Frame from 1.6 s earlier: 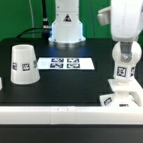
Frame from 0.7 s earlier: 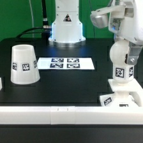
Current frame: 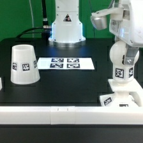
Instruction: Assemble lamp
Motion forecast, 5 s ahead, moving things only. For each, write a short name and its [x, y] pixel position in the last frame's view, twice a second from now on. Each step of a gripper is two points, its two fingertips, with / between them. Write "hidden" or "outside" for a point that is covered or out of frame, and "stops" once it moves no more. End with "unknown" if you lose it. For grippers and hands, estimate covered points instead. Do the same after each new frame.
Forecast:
gripper: [128, 63]/[120, 57] [122, 63]/[129, 57] [117, 62]/[137, 59] [114, 60]/[140, 60] [110, 60]/[137, 61] [115, 61]/[138, 64] [121, 60]/[138, 65] [123, 59]/[141, 66] [119, 60]/outside [113, 59]/outside [113, 57]/outside

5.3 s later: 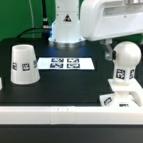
gripper: [114, 58]/[140, 53] [119, 59]/[134, 53] [126, 62]/[125, 55] [133, 62]/[122, 55] [130, 61]/[122, 56] [124, 61]/[129, 56] [118, 60]/[136, 57] [113, 59]/[138, 59] [110, 58]/[138, 61] [113, 57]/[136, 62] [110, 57]/[140, 63]

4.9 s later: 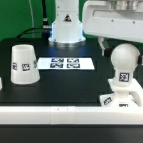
gripper: [111, 57]/[139, 63] [110, 59]/outside [110, 60]/[141, 59] [118, 62]/[138, 57] [127, 65]/[131, 57] [131, 65]/[125, 57] [132, 67]/[119, 58] [130, 66]/[120, 59] [121, 66]/[125, 59] [115, 65]/[130, 60] [113, 64]/[135, 61]

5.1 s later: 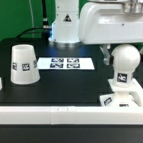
gripper: [113, 63]/[137, 61] [110, 61]/[138, 63] [113, 60]/[138, 65] [116, 59]/[136, 66] [118, 58]/[135, 66] [117, 57]/[139, 66] [117, 40]/outside [116, 37]/outside [85, 35]/[113, 34] [67, 36]/[94, 35] [44, 36]/[69, 35]

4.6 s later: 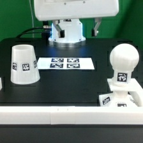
white lamp shade: [25, 65] [25, 65] [25, 65] [25, 65] [25, 65] [28, 65] [33, 61] [50, 56] [66, 55] [80, 45] [104, 26]
gripper: [66, 36]/[93, 35] [39, 36]/[64, 34] [33, 37]/[58, 35] [24, 45]/[48, 42] [26, 53]/[48, 51] [34, 53]/[40, 52] [39, 50]/[41, 50] [60, 42]/[61, 42] [76, 42]/[77, 42] [85, 34]/[87, 33] [119, 11]/[122, 10]

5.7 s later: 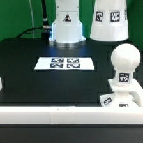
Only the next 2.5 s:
white lamp shade: [110, 16] [120, 21] [126, 32] [128, 49] [126, 56] [124, 64]
gripper: [123, 1]/[125, 0] outside [142, 12]/outside outside [142, 39]/outside [137, 41]/outside

